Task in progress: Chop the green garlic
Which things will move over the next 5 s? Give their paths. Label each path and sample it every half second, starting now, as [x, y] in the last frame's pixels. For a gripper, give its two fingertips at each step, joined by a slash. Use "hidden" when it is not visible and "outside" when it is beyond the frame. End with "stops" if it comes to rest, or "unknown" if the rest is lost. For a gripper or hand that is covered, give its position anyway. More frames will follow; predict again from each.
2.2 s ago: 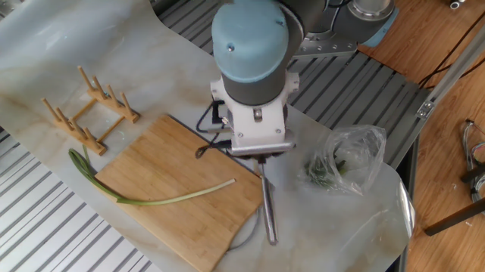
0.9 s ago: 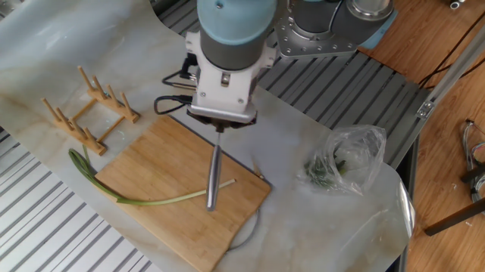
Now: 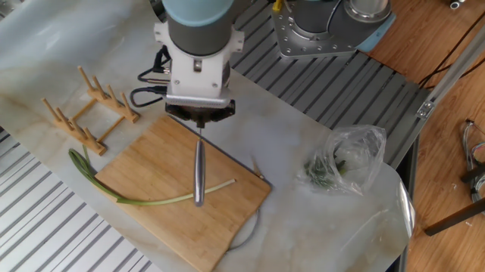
steel knife: [200, 154] [201, 169] [205, 187] [208, 199] [211, 204] [214, 206] [217, 207] [216, 207] [212, 208] [207, 210] [202, 212]
gripper: [202, 123]/[201, 123] [201, 138]/[201, 138] [203, 156]/[202, 156] [204, 168]/[203, 168] [206, 174]/[205, 174] [208, 175]/[208, 176] [212, 176]/[211, 176] [213, 177]/[212, 177] [208, 174]/[207, 174] [200, 173]/[199, 173] [199, 180]/[199, 180]

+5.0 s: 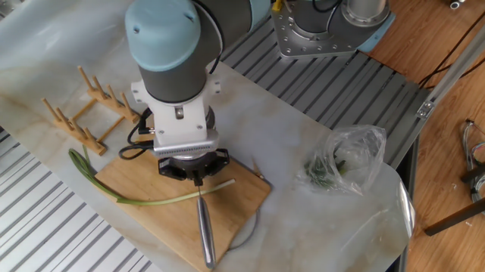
steel knife: [202, 212] [208, 210] [213, 207] [216, 205] [217, 206] [217, 208] [217, 210] [217, 212] [217, 212] [219, 217] [218, 221]
short pale garlic piece: [224, 184] [224, 184] [224, 184] [224, 184] [224, 184] [224, 184] [224, 185] [224, 185] [224, 185] [233, 189] [235, 190]
gripper: [201, 181]/[200, 181] [204, 183]/[204, 183] [209, 175]/[208, 175] [212, 174]/[212, 174] [213, 175]/[213, 175] [212, 177]/[212, 177] [212, 179]/[212, 180] [213, 182]/[213, 182] [217, 187]/[216, 187] [219, 186]/[218, 186] [215, 191]/[215, 191]

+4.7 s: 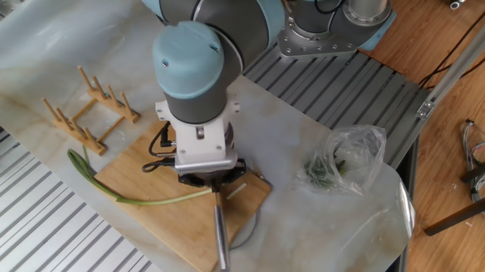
steel knife: [220, 218] [217, 223] [218, 221] [217, 212] [203, 206] [185, 208] [179, 212] [176, 216] stops
gripper: [217, 187]/[217, 187] [216, 192]/[215, 192] [218, 190]/[217, 190] [217, 179]/[216, 179] [207, 169]/[207, 169] [190, 174]/[189, 174] [179, 181]/[178, 181] [178, 186]/[178, 186] [180, 189]/[180, 189] stops

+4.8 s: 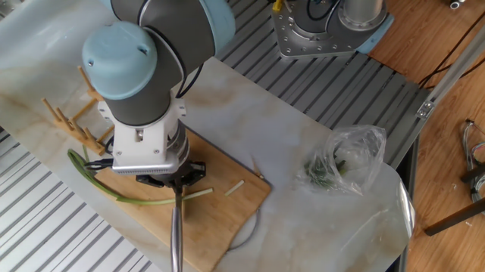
steel knife: [177, 219] [179, 219] [181, 218] [185, 219] [192, 219] [197, 216] [203, 213] [209, 210] [213, 211] [215, 213] [217, 213]
long green garlic stalk: [127, 193] [128, 193] [129, 193] [133, 193] [139, 194] [142, 193] [146, 191] [151, 189] [155, 189] [158, 190] [159, 190]
gripper: [181, 190]/[180, 190] [182, 190]/[181, 190] [184, 189]/[183, 189] [189, 190]/[188, 190] [195, 190]/[194, 190] [199, 187]/[198, 187] [203, 183]/[202, 183] [209, 180]/[209, 180] [212, 181]/[212, 181] [216, 183]/[215, 183] [218, 184]/[217, 184]

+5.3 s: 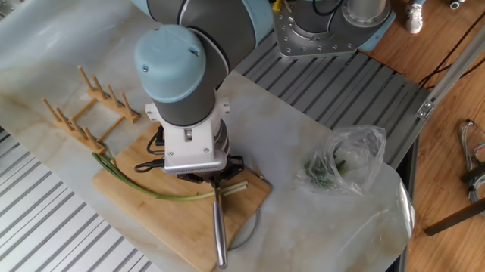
steel knife: [218, 214] [219, 215] [219, 215] [216, 212] [216, 213] [215, 211] [215, 205] [219, 192] [216, 189] [210, 194] [202, 198]
long green garlic stalk: [160, 190] [160, 190] [160, 190] [158, 190] [149, 189] [146, 189] stops
gripper: [219, 184]/[218, 184] [219, 184]/[218, 184] [219, 185]/[218, 185] [217, 183]/[216, 183] [217, 186]/[216, 186] [214, 183]/[213, 183] [215, 176]/[214, 177] [221, 161]/[220, 161] [219, 158]/[218, 158] [216, 163]/[216, 163] [210, 168]/[209, 168]

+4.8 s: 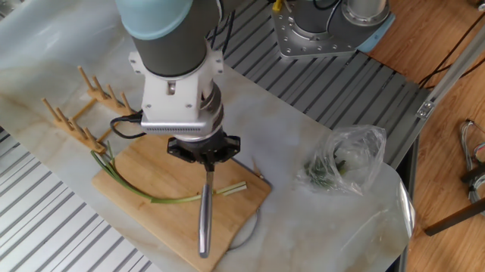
steel knife: [207, 197] [196, 200] [186, 206] [178, 219] [175, 223] [177, 222] [180, 223] [182, 223] [180, 219] stops
gripper: [213, 167]/[212, 167] [204, 168]/[204, 168] [195, 173]/[194, 173] [187, 187]/[187, 187] [184, 192]/[183, 192] [185, 191]/[184, 191] [186, 192]/[186, 192] [188, 192]/[187, 192] [184, 190]/[183, 190] [184, 185]/[184, 185] [187, 187]/[186, 187]

